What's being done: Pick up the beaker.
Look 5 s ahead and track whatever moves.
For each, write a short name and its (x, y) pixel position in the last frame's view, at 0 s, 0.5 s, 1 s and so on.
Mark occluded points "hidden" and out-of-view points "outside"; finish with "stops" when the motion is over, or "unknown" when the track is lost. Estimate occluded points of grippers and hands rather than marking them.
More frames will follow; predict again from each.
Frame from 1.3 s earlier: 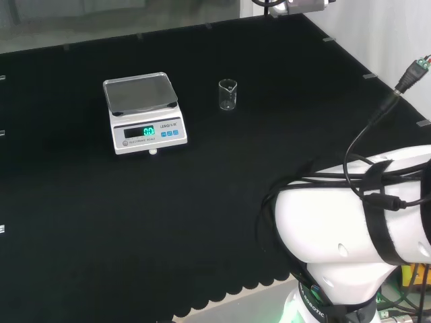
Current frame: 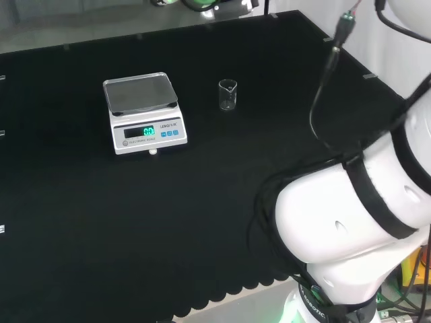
robot's hand: outside outside (154, 15) (162, 19) (182, 26) (203, 41) (212, 53) (218, 69) (226, 81) (229, 86) (229, 95)

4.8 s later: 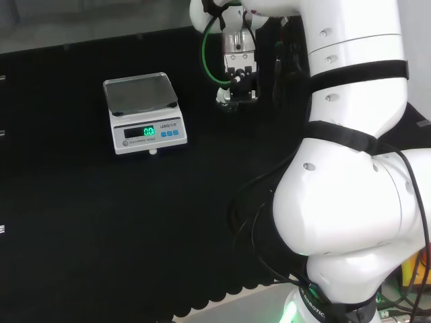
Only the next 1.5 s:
small clear glass beaker: (228, 96) (224, 94) (218, 89) (209, 79)
robot's hand: (236, 95) (226, 96) (219, 92) (210, 78)

